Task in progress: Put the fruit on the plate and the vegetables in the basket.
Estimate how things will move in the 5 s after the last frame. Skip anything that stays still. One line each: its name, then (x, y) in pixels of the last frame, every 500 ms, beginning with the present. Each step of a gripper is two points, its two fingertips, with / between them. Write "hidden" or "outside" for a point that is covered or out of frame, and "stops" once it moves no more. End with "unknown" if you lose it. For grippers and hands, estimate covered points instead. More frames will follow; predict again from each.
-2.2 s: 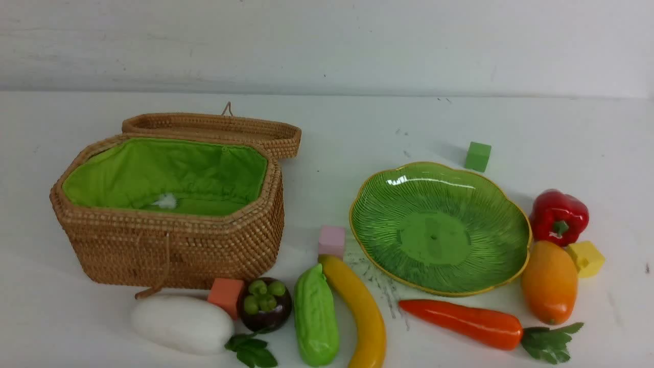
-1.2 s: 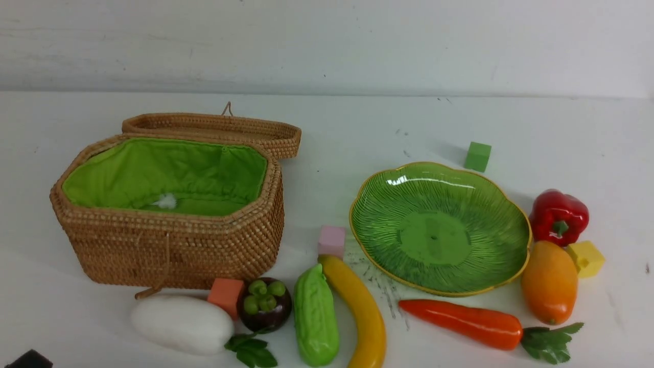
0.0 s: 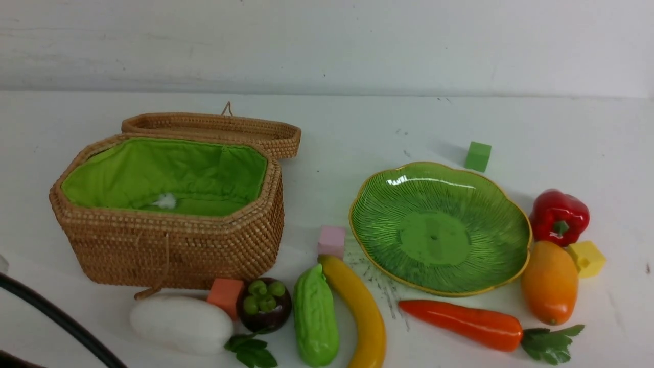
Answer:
white radish: (192, 327) (192, 327) (192, 327) (192, 327) (192, 329) (180, 348) (174, 344) (176, 283) (171, 229) (169, 196) hidden
robot's left gripper: outside outside outside (178, 308)/(182, 348) (198, 305)/(194, 355) (192, 320)/(185, 366) (173, 350)/outside (152, 136)/(167, 185) (161, 125)/(178, 168) (154, 139)/(182, 184) (240, 309)/(240, 309)

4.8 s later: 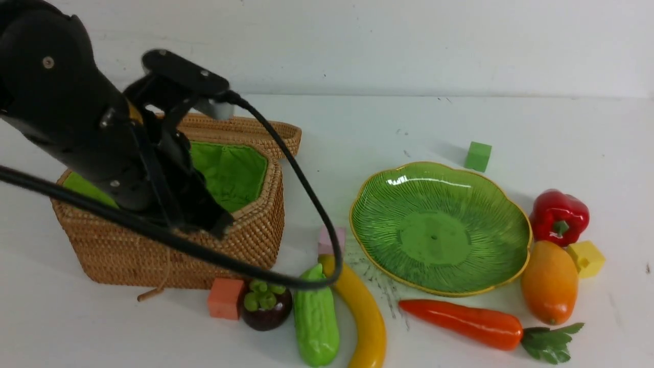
purple mangosteen: (265, 303) (265, 303) (265, 303) (265, 303) (265, 311) (282, 320) (369, 263) (456, 206) (447, 219) (433, 230) (422, 239)
robot's left gripper: (199, 223)/(202, 225) (272, 284)/(281, 293) (264, 278)/(294, 315) (262, 284)/(286, 317) (264, 298)/(270, 306) (259, 302)/(267, 310) (304, 235)/(314, 242) (441, 196)/(450, 202) (425, 199)/(461, 222) (367, 209)/(368, 209) (366, 338)/(374, 343)

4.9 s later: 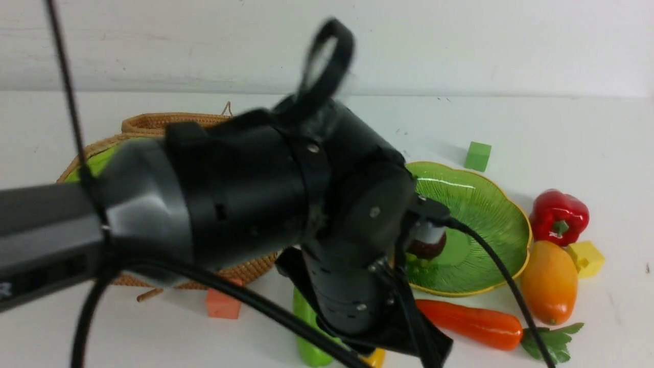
green bitter gourd: (317, 316) (312, 318) (307, 320) (299, 312) (252, 193) (158, 143) (186, 176) (207, 202) stops
robot's left gripper: (360, 338)/(362, 339) (294, 298)/(344, 308) (291, 324)/(339, 336) (278, 321)/(320, 333) (220, 183)/(248, 224) (139, 137)/(151, 175) (132, 120)/(156, 172) (171, 101)/(172, 101) (99, 314)/(99, 314) (100, 336)/(100, 336) (101, 339)/(101, 339)
robot's right gripper: outside outside outside outside outside outside outside outside (509, 274)/(511, 273) (379, 347)/(403, 339) (356, 342)/(391, 333)

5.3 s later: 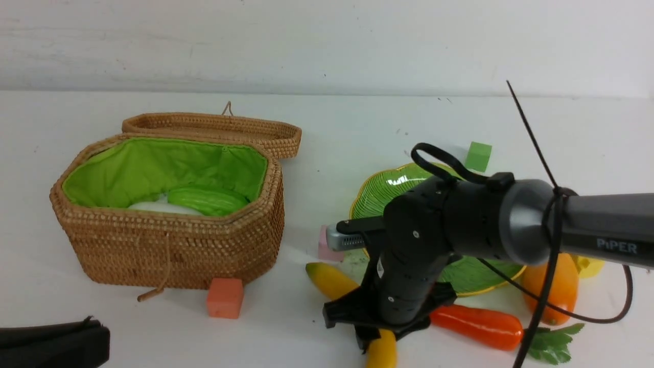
yellow banana: (366, 318) (404, 266) (497, 165) (493, 184) (469, 208) (464, 212) stops
orange carrot: (488, 327) (488, 327) (488, 327) (488, 327) (488, 327) (488, 327) (488, 327) (487, 332) (482, 346) (414, 256) (321, 99)
robot's left gripper: (101, 340)/(101, 340) (102, 340)/(102, 340) (100, 306)/(100, 306) (105, 290)/(106, 291) (104, 290)/(106, 292) (108, 298)/(110, 301) (125, 353)/(128, 358) (129, 356)/(132, 362) (128, 355)/(132, 362) (100, 283)/(104, 289) (6, 162)/(13, 165)
robot's right gripper: (361, 342)/(388, 336) (394, 284)/(425, 277) (502, 170)/(533, 161) (492, 199)/(516, 192) (479, 212)/(519, 199) (546, 304)/(556, 295) (492, 340)/(518, 309) (475, 352)/(493, 313) outside/(492, 347) (436, 298)/(455, 273) (211, 123)/(234, 96)

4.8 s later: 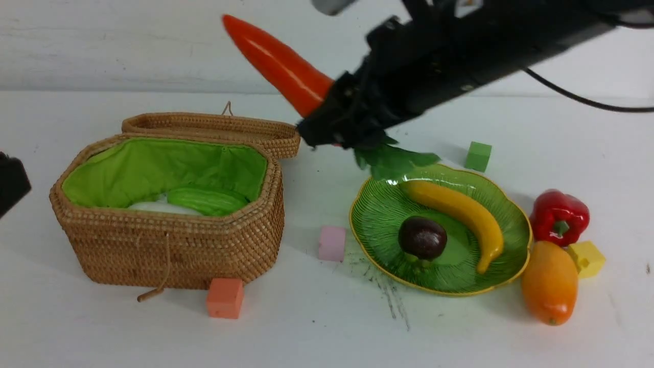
orange mango: (550, 282) (550, 282) (550, 282) (550, 282) (550, 282) (550, 282) (551, 286) (566, 306) (587, 310) (516, 196) (476, 208)
robot's left gripper: (16, 170)/(23, 174) (7, 164)/(15, 168) (46, 217)/(53, 222) (108, 325)/(114, 332) (116, 333)/(122, 342) (115, 329)/(121, 337) (116, 332)/(122, 341) (118, 338)/(124, 347) (118, 338)/(124, 347) (63, 215)/(71, 221) (48, 193)/(58, 199)
robot's right gripper: (300, 135)/(323, 109) (178, 141)/(200, 111) (203, 150)/(232, 108) (448, 76)/(448, 76) (589, 268)/(616, 275) (529, 261)/(579, 277) (531, 268)/(576, 283) (537, 299)/(591, 315) (542, 313)/(592, 320) (486, 169)/(531, 171) (437, 201)/(476, 200)

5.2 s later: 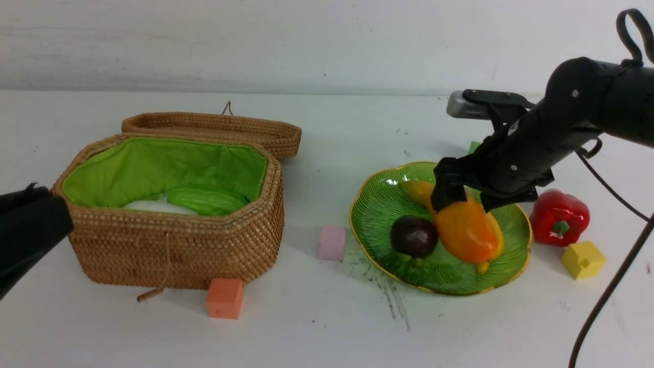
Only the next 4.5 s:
purple mangosteen: (414, 238) (408, 234) (403, 232) stops
orange mango: (466, 228) (463, 235) (459, 242) (455, 244) stops
red bell pepper: (559, 218) (559, 218) (559, 218) (560, 218) (562, 220) (561, 219) (575, 226) stops
yellow cube: (583, 260) (583, 260) (583, 260) (583, 260) (583, 260) (583, 260) (592, 266) stops
robot's left gripper: (58, 206)/(67, 213) (106, 295)/(113, 306) (125, 321)/(132, 335) (128, 327)/(134, 341) stops
robot's right gripper: (435, 205)/(481, 204) (534, 134)/(563, 130) (571, 171)/(623, 188) (549, 193)/(600, 211) (542, 200)/(590, 219) (542, 200)/(588, 217) (554, 206)/(603, 219) (553, 205)/(605, 219) (557, 198)/(608, 212) (548, 205)/(596, 217)

